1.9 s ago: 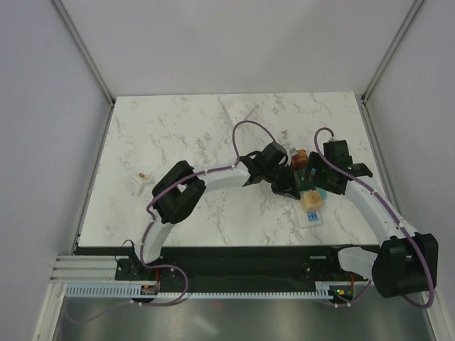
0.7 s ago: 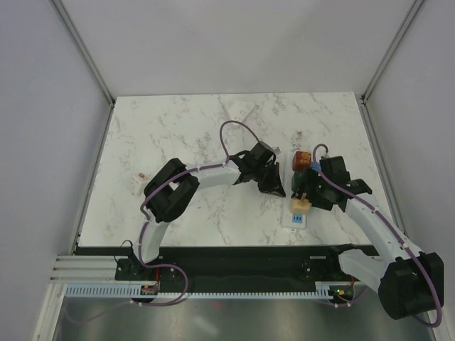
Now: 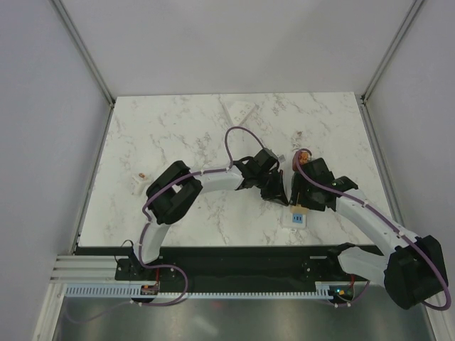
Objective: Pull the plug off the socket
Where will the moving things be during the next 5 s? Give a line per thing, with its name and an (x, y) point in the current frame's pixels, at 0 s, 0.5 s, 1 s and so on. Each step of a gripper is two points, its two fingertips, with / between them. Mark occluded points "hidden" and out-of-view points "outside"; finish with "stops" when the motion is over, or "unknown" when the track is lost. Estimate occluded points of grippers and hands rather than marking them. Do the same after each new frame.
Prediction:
tan cube plug: (300, 205) (300, 205) (299, 204) (299, 197) (304, 188) (304, 179) (256, 186) (202, 205) (171, 214) stops
robot's left gripper: (287, 204)/(287, 204) (288, 204)/(288, 204) (288, 204)/(288, 204) (287, 204)/(287, 204) (287, 203)/(287, 203) (272, 190)/(278, 190) (231, 165)/(245, 162) (182, 155)/(201, 148) (164, 156)/(184, 147) stops
robot's right gripper: (290, 203)/(308, 207) (291, 203)/(307, 206) (291, 202)/(308, 205) (291, 201)/(307, 204) (295, 187)/(312, 190) (299, 175)/(314, 180) (255, 179)/(267, 178) (198, 208)/(209, 203) (165, 216)/(176, 211) stops

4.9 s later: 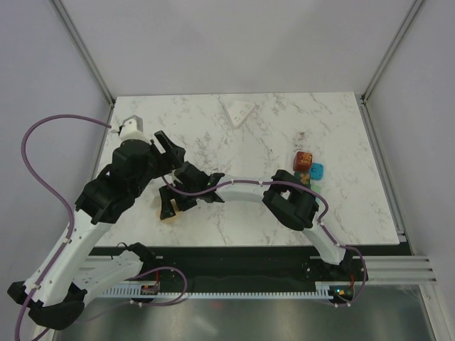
robot's left gripper: (163, 157)/(183, 149) (154, 153)/(176, 144) (169, 150)/(182, 145) (244, 180)/(248, 180) (285, 197)/(285, 197) (288, 200)/(288, 200) stops
robot's right gripper: (163, 218)/(177, 210) (165, 213)/(182, 205) (225, 188)/(246, 184) (290, 175)/(315, 179) (293, 180)/(314, 184) (292, 179)/(310, 183) (290, 178)/(307, 181) (288, 180)/(306, 184) (289, 181)/(305, 184) (290, 179)/(306, 182) (293, 173)/(310, 176)

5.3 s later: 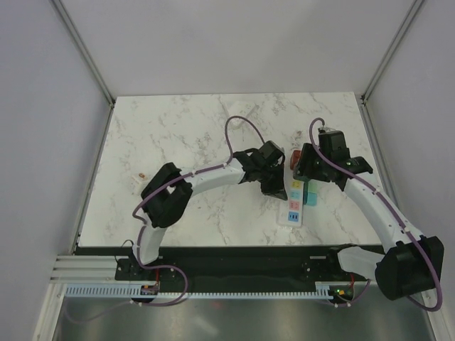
dark green cube plug: (302, 172) (269, 173) (218, 190) (192, 196) (191, 195) (191, 195) (191, 195) (191, 195) (191, 195) (191, 195) hidden
robot's left gripper: (286, 198)/(286, 198) (243, 167)/(243, 167) (221, 158)/(221, 158) (218, 163)/(218, 163) (218, 164)/(218, 164) (217, 164)/(217, 164) (209, 159)/(209, 159) (238, 168)/(238, 168) (285, 185)/(285, 185) (289, 189)/(289, 189) (288, 189)/(288, 189)
robot's right gripper: (295, 171)/(311, 175) (265, 172)/(277, 173) (214, 192)/(224, 189) (189, 199)/(198, 196) (188, 198)/(197, 195) (187, 199)/(201, 195) (201, 183)/(218, 180) (272, 157)/(295, 159) (296, 159)/(318, 163) (291, 162)/(311, 166) (292, 160)/(308, 163)

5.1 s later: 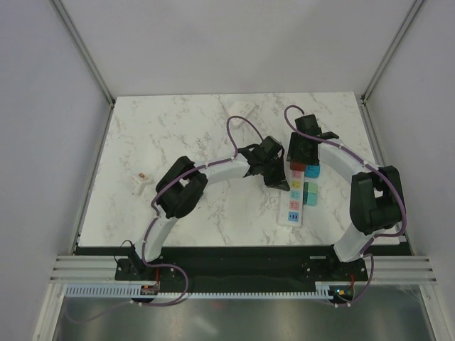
red cube plug: (299, 160) (299, 160) (298, 161) (298, 162) (299, 161) (300, 155) (289, 148) (243, 150) (192, 164) (180, 176) (180, 176)
robot's left gripper: (289, 189)/(289, 189) (288, 189)/(288, 189) (288, 190)/(288, 190) (288, 190)/(288, 190) (288, 191)/(288, 191) (288, 190)/(288, 190) (280, 181)/(280, 181) (229, 159)/(229, 159) (210, 159)/(210, 159) (210, 161)/(210, 161) (210, 163)/(210, 163)
robot's right gripper: (292, 160)/(308, 163) (292, 160)/(307, 163) (290, 161)/(306, 163) (292, 161)/(307, 164) (292, 160)/(307, 161) (291, 154)/(307, 156) (288, 145)/(303, 148) (234, 149)/(246, 150) (181, 165)/(191, 163) (178, 178)/(188, 176) (177, 179)/(188, 176)

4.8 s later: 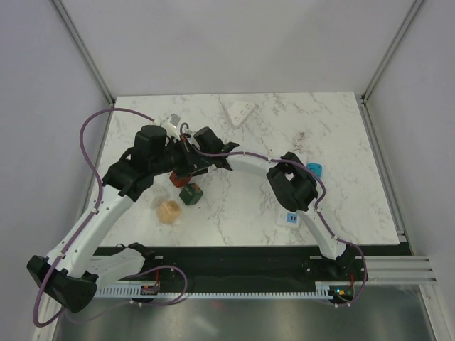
white power strip: (293, 188) (293, 188) (293, 188) (293, 188) (293, 188) (293, 188) (293, 188) (293, 188) (291, 186) (286, 183) (281, 179)
small teal plug: hidden hidden hidden (310, 202) (310, 202) (310, 202) (310, 202) hidden hidden hidden (297, 188)
small light green plug: hidden hidden hidden (311, 190) (311, 190) (311, 190) hidden hidden hidden hidden (299, 176)
blue square adapter: (314, 171) (314, 171) (314, 171) (314, 171) (314, 171) (314, 171) (314, 171) (314, 171) (313, 170) (308, 165) (303, 159)
robot's left gripper: (210, 163)/(210, 163) (210, 163)/(210, 163) (210, 164)/(212, 163) (243, 189)/(256, 189) (279, 200)/(301, 206) (275, 207)/(296, 215) (280, 206)/(304, 216) (278, 207)/(301, 217) (275, 206)/(297, 214) (269, 202)/(290, 207) (266, 200)/(286, 203)
robot's right gripper: (177, 178)/(188, 176) (172, 175)/(188, 171) (217, 146)/(236, 147) (284, 172)/(306, 179) (321, 172)/(341, 186) (318, 178)/(335, 191) (315, 180)/(331, 193) (315, 183)/(331, 196) (312, 187)/(326, 199) (305, 188)/(318, 199) (298, 189)/(308, 198)

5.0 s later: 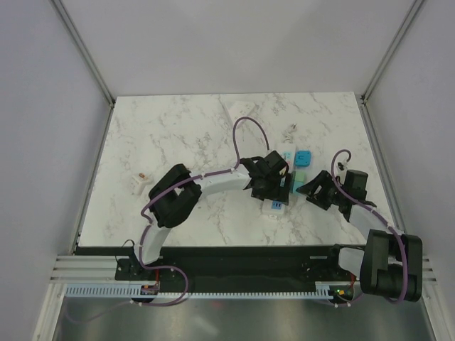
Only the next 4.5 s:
small teal plug: (297, 188) (297, 188) (297, 188) (296, 188) (301, 192) (314, 192) (333, 183) (342, 169) (342, 155) (342, 155)
robot's right gripper: (298, 189)/(307, 197) (296, 183)/(302, 190) (296, 184)/(301, 189) (296, 185)/(299, 189) (306, 188)/(309, 191) (317, 188)/(321, 192) (339, 178)/(341, 183) (350, 167)/(351, 172) (346, 154)/(346, 159) (344, 149)/(344, 161)

